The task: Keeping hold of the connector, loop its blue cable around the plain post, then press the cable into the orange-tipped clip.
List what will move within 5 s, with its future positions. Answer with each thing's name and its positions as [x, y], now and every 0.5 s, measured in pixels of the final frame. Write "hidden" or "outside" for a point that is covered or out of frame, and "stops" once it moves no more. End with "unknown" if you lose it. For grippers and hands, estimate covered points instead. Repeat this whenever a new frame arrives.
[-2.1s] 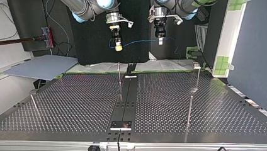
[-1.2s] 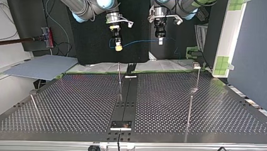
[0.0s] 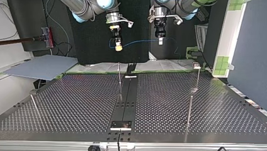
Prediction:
blue cable with connector: [149, 43] [149, 43] [149, 43] [149, 43] [149, 43] [149, 43] [148, 44] [147, 43] [147, 44] [148, 49] [150, 58]
robot's left gripper: [161, 44] [161, 44] [161, 44] [161, 44] [161, 44] [161, 44] [160, 45] [160, 43] [161, 46] [167, 52] [173, 60]
robot's right gripper: [119, 48] [119, 48] [119, 48] [119, 48] [119, 48] [119, 48] [115, 49] [112, 43] [113, 45] [114, 51] [113, 64]

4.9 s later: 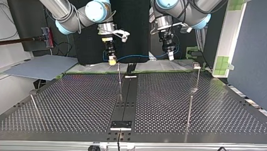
blue cable with connector: [149, 56] [152, 65] [157, 77] [164, 88] [169, 97] [172, 101] [170, 100] [171, 99] [170, 96] [171, 92] [171, 89]
robot's left gripper: [171, 59] [182, 68] [200, 81] [216, 101] [226, 118] [228, 120] [216, 116] [209, 112] [203, 108] stops
robot's right gripper: [113, 61] [109, 73] [108, 83] [108, 93] [108, 98] [108, 98] [108, 98] [109, 97] [114, 93] [121, 87] [125, 79]

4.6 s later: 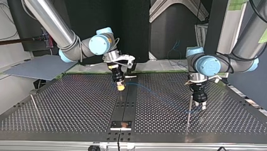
blue cable with connector: [171, 92] [171, 89] [171, 86] [171, 84] [169, 83] [167, 82] [166, 81] stops
robot's right gripper: [122, 86] [126, 77] [131, 68] [131, 61] [127, 53] [121, 43] [115, 39] [112, 39] [107, 40] [107, 41] [105, 40]

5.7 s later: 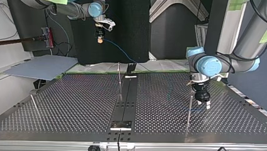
robot's left gripper: [205, 106] [206, 106] [207, 106] [207, 105] [208, 100] [208, 96] [203, 90] [200, 85] [197, 87] [192, 86] [193, 81]
robot's right gripper: [101, 40] [97, 48] [96, 50] [97, 46] [98, 45] stops

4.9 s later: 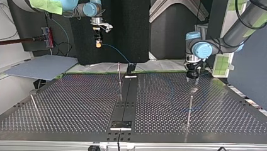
robot's left gripper: [193, 82] [194, 76] [198, 70] [208, 83] [221, 96] [229, 112] [244, 120] [221, 89] [186, 74] [186, 81] [199, 92]

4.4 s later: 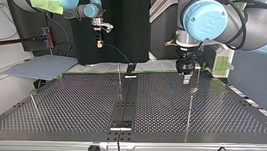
robot's left gripper: [185, 78] [197, 91] [198, 91] [198, 89] [191, 91] [172, 91] [160, 89] [168, 90] [172, 88] [175, 90] [175, 86]

